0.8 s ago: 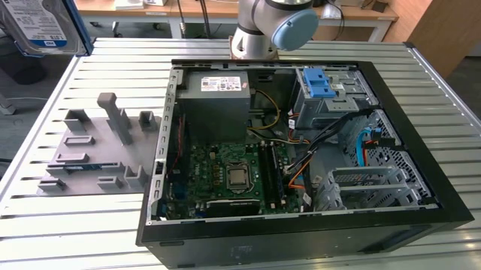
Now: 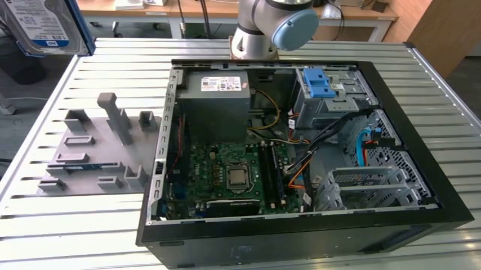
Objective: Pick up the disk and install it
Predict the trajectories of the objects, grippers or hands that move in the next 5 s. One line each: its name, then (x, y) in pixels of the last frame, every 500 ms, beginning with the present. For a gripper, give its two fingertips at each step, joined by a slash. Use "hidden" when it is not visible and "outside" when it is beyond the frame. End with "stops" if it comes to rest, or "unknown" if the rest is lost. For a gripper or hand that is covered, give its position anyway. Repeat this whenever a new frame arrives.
hard disk in blue caddy: (44, 21) (44, 21) (45, 21) (46, 21) (48, 21) (49, 21) (50, 22) (51, 23) (52, 24) stops

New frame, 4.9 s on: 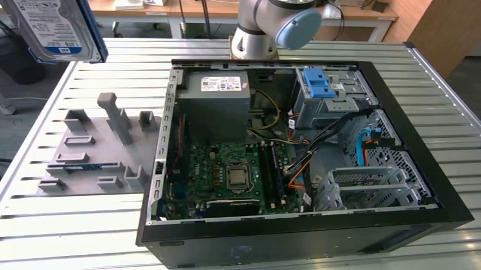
hard disk in blue caddy: (55, 25) (57, 26) (59, 28) (61, 29) (66, 29) (72, 29) (78, 29) (87, 29) (98, 29) (111, 29) (126, 29)
gripper: outside outside/(13, 1) outside/(13, 3) outside/(15, 4) outside/(21, 4) outside/(31, 4) outside/(36, 4) outside/(50, 5) outside/(68, 5) outside/(83, 5) outside/(94, 6)

